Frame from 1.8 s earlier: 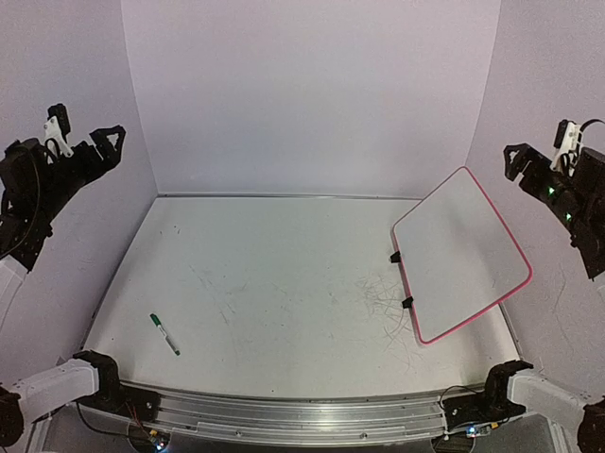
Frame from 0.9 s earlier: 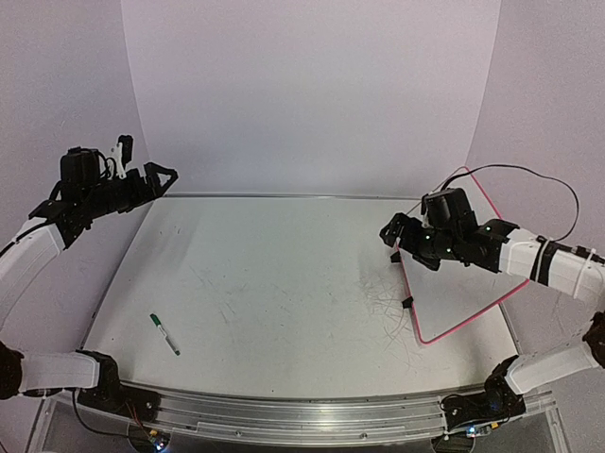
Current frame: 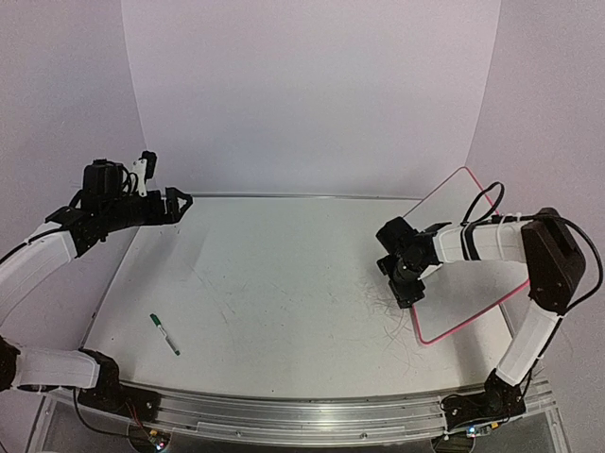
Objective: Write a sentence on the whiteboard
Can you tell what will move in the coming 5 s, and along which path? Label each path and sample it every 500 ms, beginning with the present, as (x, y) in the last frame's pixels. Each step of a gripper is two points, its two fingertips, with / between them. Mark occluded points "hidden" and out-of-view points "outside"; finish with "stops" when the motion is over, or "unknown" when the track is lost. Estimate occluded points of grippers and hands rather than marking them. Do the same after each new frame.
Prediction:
left gripper: (192, 200)/(189, 197) (195, 201)/(192, 198) (197, 201)/(195, 198) (198, 203)/(195, 199) (198, 203)/(195, 199) (197, 205)/(194, 201) (198, 208)/(195, 205) (200, 213)/(197, 209) stops
right gripper: (402, 297)/(381, 267) (406, 303)/(389, 279) (410, 305)/(396, 287) (411, 304)/(402, 294) (411, 304)/(405, 298) (412, 305)/(406, 299) (411, 302)/(405, 296) (405, 297)/(398, 289) (395, 295)/(379, 281) (392, 277)/(368, 256) (390, 267)/(370, 245)

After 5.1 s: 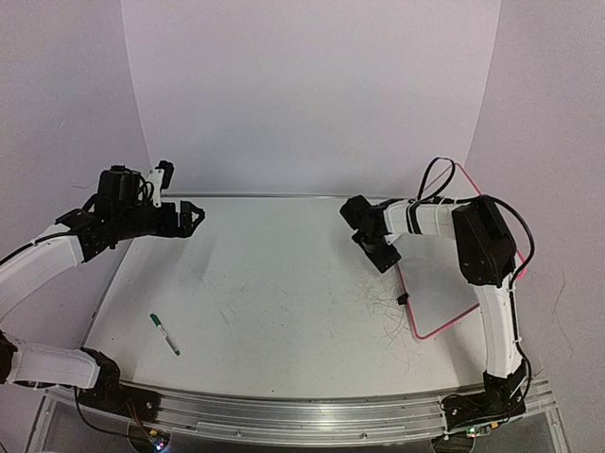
pink-framed whiteboard: (451, 252) (451, 252) (451, 252) (451, 252) (426, 240) (379, 235) (326, 244) (316, 247) (310, 253) (307, 257) (306, 258)
left gripper: (204, 214)/(201, 210) (204, 214)/(201, 210) (205, 215)/(202, 212) (205, 216)/(202, 212) (206, 216)/(203, 212) (206, 219)/(203, 216) (204, 221)/(201, 217) (201, 220)/(197, 216) (199, 221)/(196, 217) (196, 221)/(193, 218) (186, 226)/(183, 221)
right gripper: (389, 266)/(372, 244) (394, 264)/(384, 248) (393, 258)/(387, 252) (392, 261)/(387, 254) (369, 276)/(363, 270) (342, 296)/(334, 293) (320, 315)/(313, 313) (318, 319)/(310, 318) (312, 329)/(306, 327) (312, 354)/(302, 340) (330, 363)/(317, 339)

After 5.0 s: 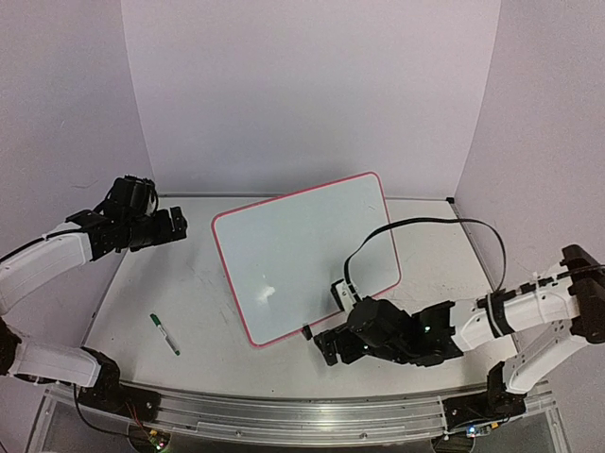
white marker pen: (166, 336) (166, 336) (166, 336) (166, 336) (164, 317) (160, 270) (154, 232) (155, 219) (160, 218) (184, 225) (292, 226)
green marker cap: (155, 320) (155, 320) (155, 320) (155, 320) (154, 299) (151, 248) (146, 209) (148, 198) (152, 195) (169, 203) (263, 204)
left gripper: (186, 226)/(183, 221) (166, 302)/(129, 326) (166, 310)/(143, 324) (162, 317)/(149, 323) (158, 297)/(152, 300) (154, 247)/(150, 247) (148, 207)/(145, 206) (149, 193)/(146, 192) (153, 187)/(149, 188) (169, 172)/(156, 194) (200, 182)/(198, 177)
right gripper: (330, 363)/(317, 339) (349, 321)/(341, 287) (357, 311)/(351, 276) (360, 309)/(355, 271) (355, 300)/(350, 258) (336, 280)/(328, 242) (257, 254)/(243, 219) (166, 247)/(152, 223) (158, 234)/(152, 225) (185, 239)/(184, 233) (292, 238)/(294, 231)

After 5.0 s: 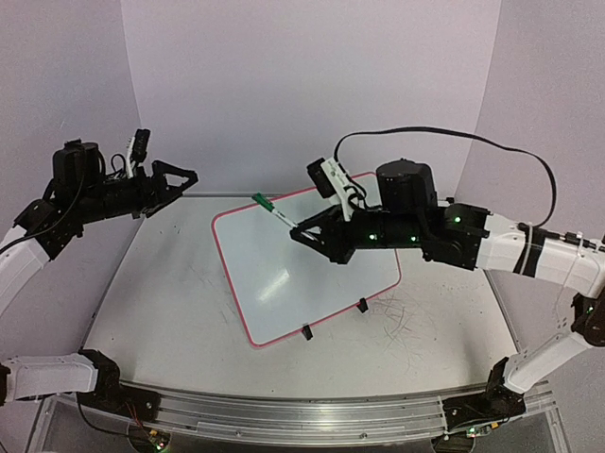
white marker pen: (291, 224) (299, 256) (300, 269) (304, 272) (314, 272) (337, 262) (342, 262) (341, 260) (339, 260) (334, 266) (307, 283)
green marker cap: (263, 201) (267, 239) (266, 256) (254, 251) (240, 241) hidden hidden hidden hidden (204, 309) (204, 309)
left gripper: (197, 178)/(195, 174) (245, 238)/(244, 230) (270, 263)/(272, 256) (265, 256)/(266, 251) (244, 245)/(244, 240) (185, 250)/(183, 246) (191, 295)/(189, 291) (202, 309)/(201, 304) (209, 311)/(209, 304) (195, 287)/(197, 276) (229, 224)/(228, 217)
right gripper: (291, 236)/(293, 229) (301, 266)/(304, 258) (304, 279)/(307, 271) (310, 282)/(313, 274) (322, 284)/(325, 275) (342, 274)/(346, 266) (347, 275)/(350, 266) (346, 273)/(350, 264) (344, 273)/(348, 263) (337, 277)/(341, 269) (311, 292)/(315, 284)

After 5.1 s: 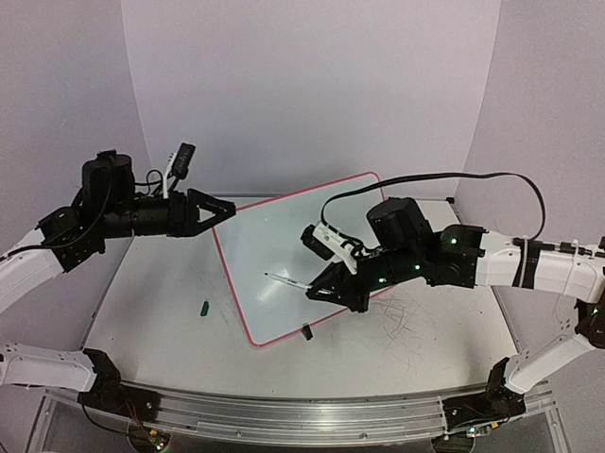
white marker pen: (302, 286) (292, 304) (293, 308) (293, 308) (291, 288) (293, 226) (292, 233) (291, 240) (289, 244) (291, 244) (296, 253)
left gripper: (235, 211)/(234, 206) (287, 291)/(289, 283) (287, 310)/(292, 302) (286, 314)/(291, 306) (286, 293)/(289, 286) (287, 234)/(287, 226) (288, 241)/(288, 233) (288, 248)/(288, 240) (285, 252)/(285, 244) (282, 254)/(283, 245) (286, 262)/(288, 253)
right gripper: (306, 295)/(310, 287) (299, 314)/(303, 304) (300, 316)/(303, 307) (300, 317)/(303, 308) (322, 299)/(340, 265) (302, 247)/(310, 234) (298, 247)/(301, 236) (293, 246)/(292, 238) (293, 247)/(291, 239) (296, 246)/(294, 238) (296, 254)/(293, 246)

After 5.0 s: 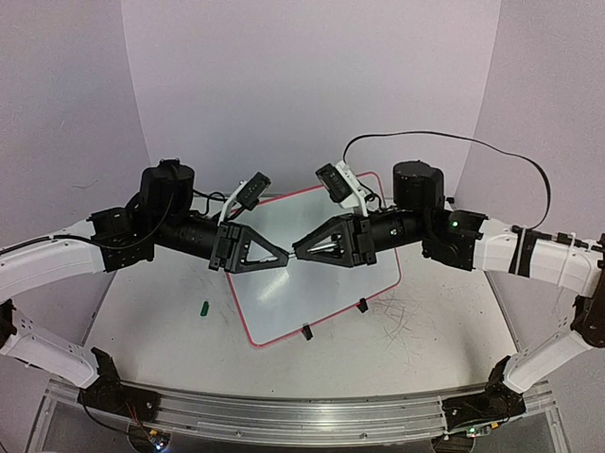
white marker pen: (297, 254) (296, 253) (306, 244) (342, 219) (362, 207) (369, 204) (373, 197) (362, 201) (351, 196) (339, 195) (327, 200)
left gripper: (286, 262)/(288, 254) (287, 262)/(289, 254) (281, 251)/(282, 242) (252, 218)/(250, 211) (222, 213)/(219, 207) (229, 241)/(227, 236) (232, 264)/(229, 258) (231, 277)/(228, 271) (228, 278)/(225, 272) (229, 277)/(226, 272) (232, 275)/(230, 269)
right gripper: (296, 255)/(293, 246) (294, 257)/(291, 248) (303, 247)/(301, 240) (335, 222)/(336, 215) (354, 210)/(356, 202) (361, 206)/(364, 198) (365, 199)/(369, 192) (354, 203)/(357, 196) (343, 198)/(345, 191) (331, 198)/(334, 190) (319, 202)/(322, 194)

